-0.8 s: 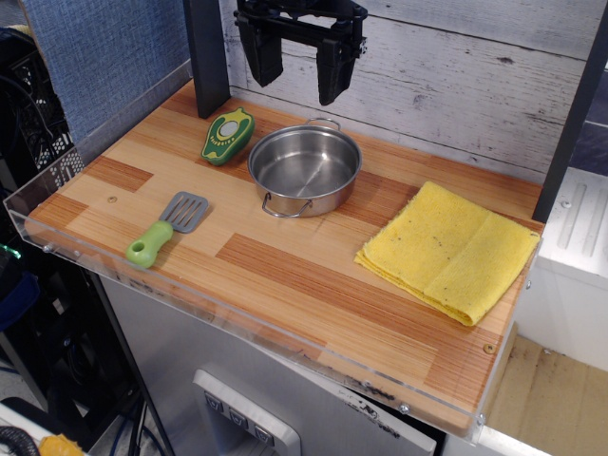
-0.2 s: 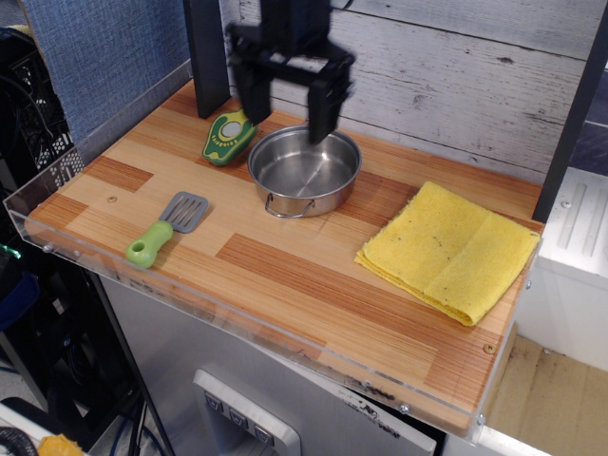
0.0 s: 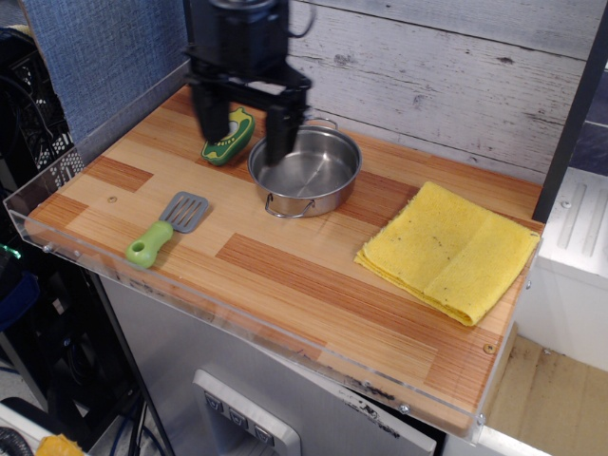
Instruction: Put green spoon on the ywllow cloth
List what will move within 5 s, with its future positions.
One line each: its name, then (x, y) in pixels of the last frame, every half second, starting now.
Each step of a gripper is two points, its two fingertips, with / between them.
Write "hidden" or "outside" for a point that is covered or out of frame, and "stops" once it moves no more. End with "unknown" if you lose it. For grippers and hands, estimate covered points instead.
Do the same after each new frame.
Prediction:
grey spatula with green handle: (169, 227) (169, 227) (169, 227) (169, 227) (169, 227) (171, 228) (178, 194) (274, 137) (387, 156) (417, 192) (423, 212)
black robot gripper: (215, 142)/(275, 162) (143, 178)/(201, 201) (135, 206)/(187, 230) (131, 224)/(180, 250) (126, 240)/(172, 266) (134, 250)/(164, 267) (143, 215)/(171, 230) (241, 157)/(272, 173) (353, 177)/(384, 197) (381, 215)/(414, 233) (385, 236)/(419, 253)

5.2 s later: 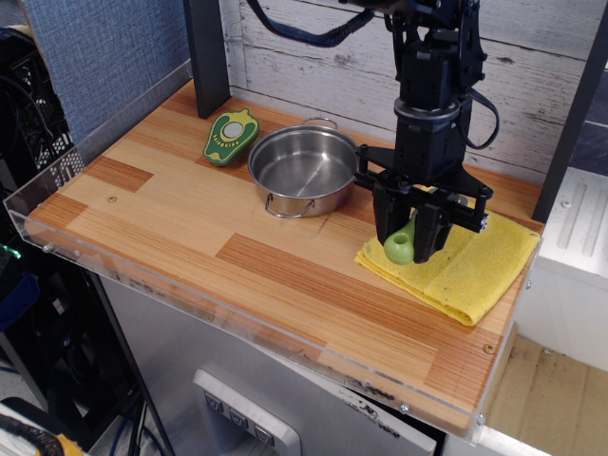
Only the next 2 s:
grey spatula with green handle: (428, 219) (433, 223) (447, 236) (443, 249) (443, 250)
black robot gripper: (389, 243)/(423, 260) (393, 246)/(426, 264) (407, 256)/(441, 276) (378, 222)/(431, 248) (335, 170)/(406, 200)

